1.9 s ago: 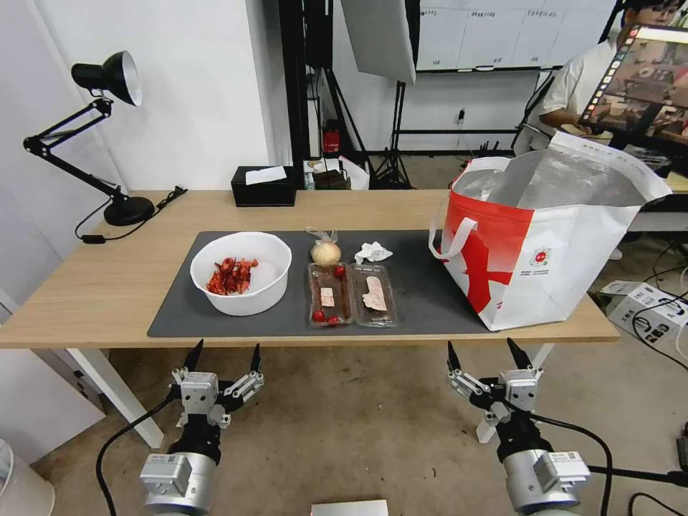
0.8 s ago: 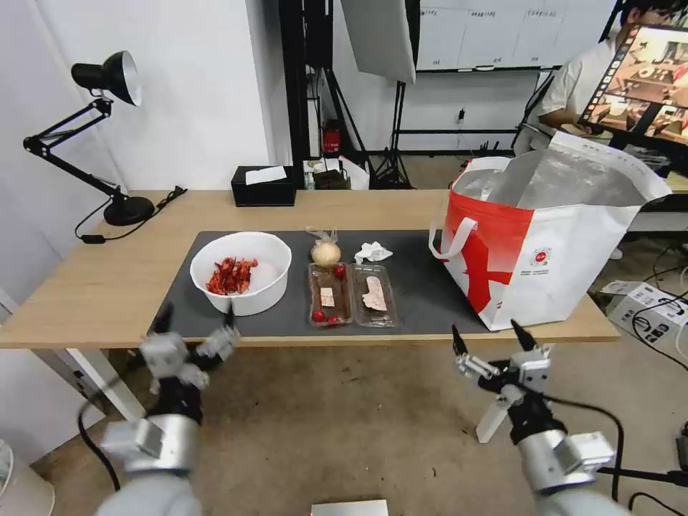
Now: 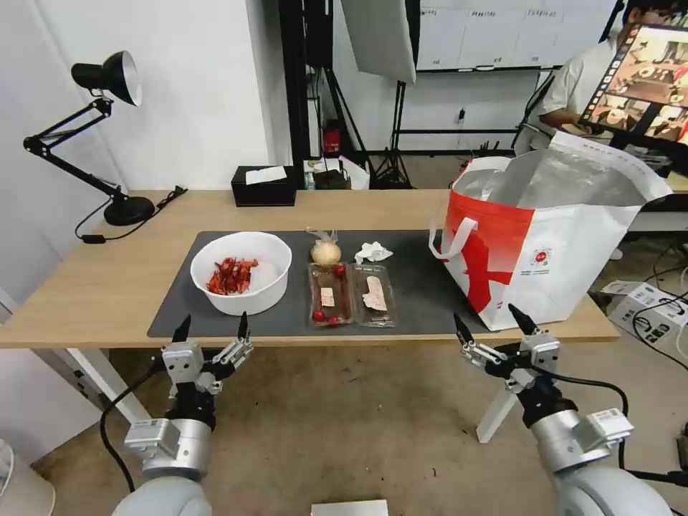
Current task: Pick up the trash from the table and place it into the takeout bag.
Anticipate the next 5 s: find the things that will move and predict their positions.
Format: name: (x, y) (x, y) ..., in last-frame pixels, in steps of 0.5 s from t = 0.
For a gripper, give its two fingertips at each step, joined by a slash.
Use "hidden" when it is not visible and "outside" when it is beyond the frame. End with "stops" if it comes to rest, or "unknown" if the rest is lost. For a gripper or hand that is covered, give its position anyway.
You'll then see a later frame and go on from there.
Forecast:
robot's left gripper: (188, 320)/(246, 314) (196, 331)/(252, 327) (199, 338)/(254, 334) (193, 341)/(249, 337) (188, 345)/(243, 340) (187, 342)/(241, 335) (183, 345)/(236, 338) stops
robot's right gripper: (510, 308)/(456, 317) (499, 323)/(448, 331) (495, 322)/(446, 329) (438, 335)/(417, 310) (402, 331)/(392, 296) (388, 334)/(375, 299) (379, 331)/(365, 296) (377, 335)/(363, 300) (377, 332)/(363, 297) (376, 331)/(362, 295) (373, 325)/(359, 289)

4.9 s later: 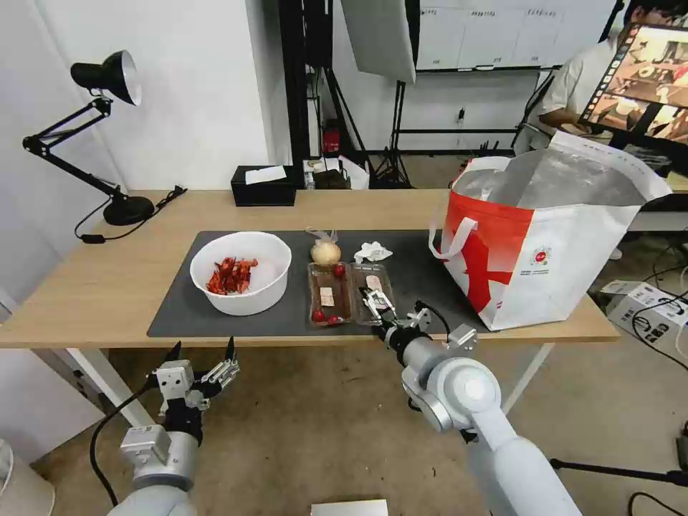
clear plastic clamshell container: (351, 295) (350, 291) (347, 284) (336, 288) (328, 291) stops
robot's left gripper: (179, 346)/(233, 339) (178, 346)/(232, 339) (177, 346)/(232, 340) (172, 345)/(227, 338) (168, 345)/(224, 337) (161, 344)/(218, 336) (160, 347)/(218, 337) (160, 348)/(218, 339) (162, 347)/(219, 338) (163, 345)/(220, 337) (198, 327)/(246, 319)
robot's right gripper: (374, 326)/(360, 290) (375, 315)/(362, 279) (383, 293)/(359, 268) (362, 286)/(333, 266) (330, 304)/(302, 281) (342, 262)/(307, 251) (322, 239)/(307, 253) (312, 263)/(312, 263) (316, 271)/(316, 271) (315, 269)/(315, 269) (320, 247)/(320, 248)

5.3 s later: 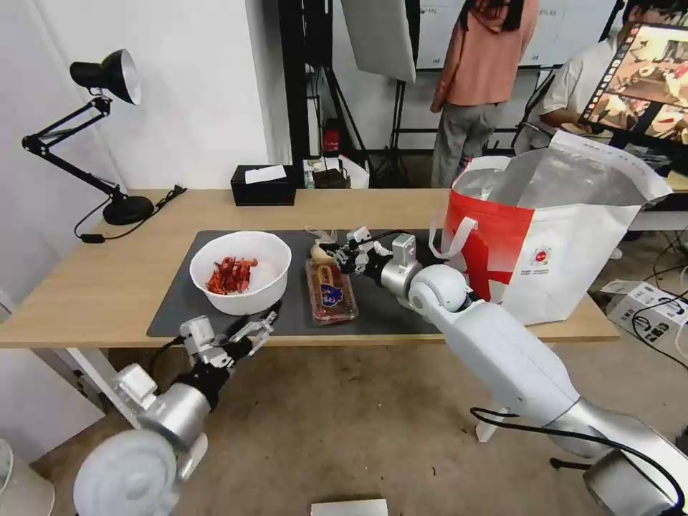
robot's left gripper: (251, 318)/(283, 302) (277, 311)/(299, 288) (289, 309)/(313, 287) (298, 310)/(322, 288) (301, 314)/(327, 293) (302, 315)/(329, 295) (305, 311)/(332, 290) (309, 310)/(334, 291) (319, 305)/(329, 298) (321, 301)/(321, 301) (319, 292)/(319, 292)
robot's right gripper: (321, 247)/(321, 247) (317, 250)/(317, 250) (318, 259)/(318, 259) (316, 265)/(316, 265) (316, 266)/(315, 266) (316, 268)/(316, 268) (314, 267)/(314, 267) (317, 265)/(317, 265) (319, 264)/(319, 264) (318, 266)/(318, 266) (325, 252)/(325, 252)

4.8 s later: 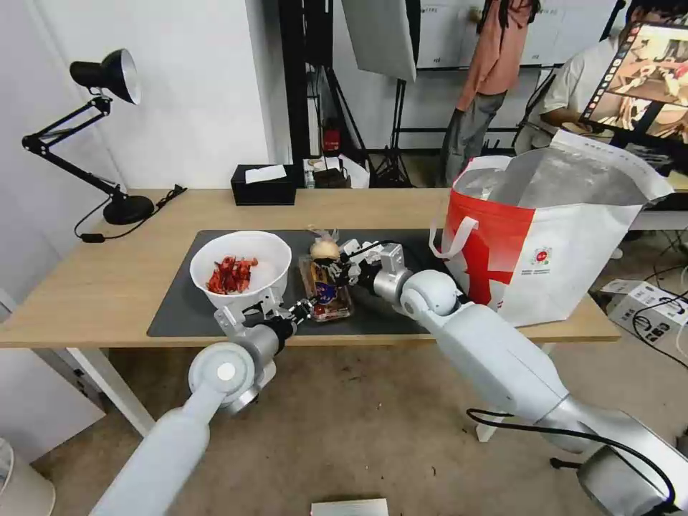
clear plastic clamshell container: (326, 288) (324, 272) (318, 246) (354, 180) (436, 110) (508, 127) (533, 165) hidden hidden hidden hidden
robot's left gripper: (319, 298)/(320, 298) (319, 288)/(319, 288) (309, 257)/(310, 257) (337, 198)/(337, 198) (430, 126)/(430, 126) (506, 132)/(506, 132) (513, 167)/(516, 168) (501, 159)/(535, 169) (410, 153)/(462, 167) (263, 210)/(310, 224) (175, 286)/(229, 295)
robot's right gripper: (317, 262)/(317, 262) (359, 236)/(359, 236) (431, 283)/(431, 283) (485, 345)/(458, 348) (496, 370)/(443, 375) (492, 378)/(439, 383) (488, 379)/(436, 384) (484, 381)/(433, 386) (481, 373)/(430, 380) (473, 360)/(421, 369) (472, 355)/(419, 364)

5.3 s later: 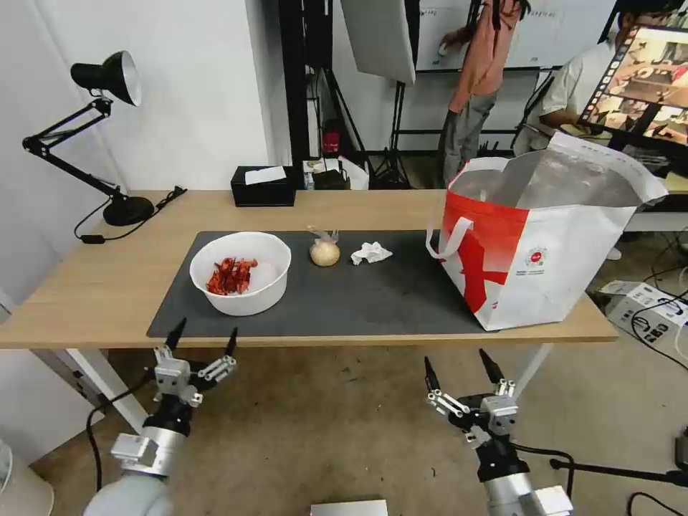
robot's left gripper: (184, 323)/(237, 331) (181, 343)/(234, 352) (181, 348)/(232, 358) (186, 346)/(237, 356) (182, 343)/(233, 351) (179, 347)/(229, 355) stops
robot's right gripper: (482, 353)/(428, 360) (478, 366)/(427, 372) (468, 351)/(416, 361) (432, 289)/(384, 314) (395, 258)/(353, 276) (397, 238)/(356, 247) (392, 240)/(355, 247) (390, 246)/(354, 253) (380, 253)/(356, 258) (374, 254)/(368, 255) (370, 249)/(369, 250)

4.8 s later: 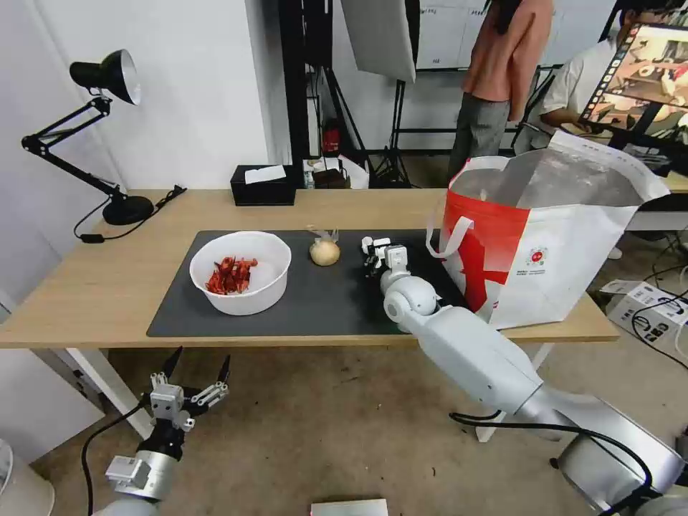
crumpled white tissue: (372, 247) (375, 235) (451, 184) (515, 137) (510, 152) hidden hidden hidden hidden hidden hidden
robot's left gripper: (180, 350)/(230, 358) (178, 346)/(228, 353) (177, 347)/(227, 354) (178, 345)/(229, 352) (176, 342)/(227, 348) (177, 338)/(228, 344) (173, 335)/(224, 340) (177, 336)/(228, 341) (182, 346)/(232, 352) (184, 354)/(233, 360) (185, 355)/(234, 362)
robot's right gripper: (372, 253)/(372, 253) (373, 245)/(373, 245) (448, 186)/(448, 186) (513, 149)/(513, 149) (519, 161)/(494, 158) (532, 169)/(478, 163) (481, 158)/(430, 158) (427, 250)/(387, 278) (447, 330)/(405, 351) (452, 345)/(409, 360) (443, 341)/(401, 357)

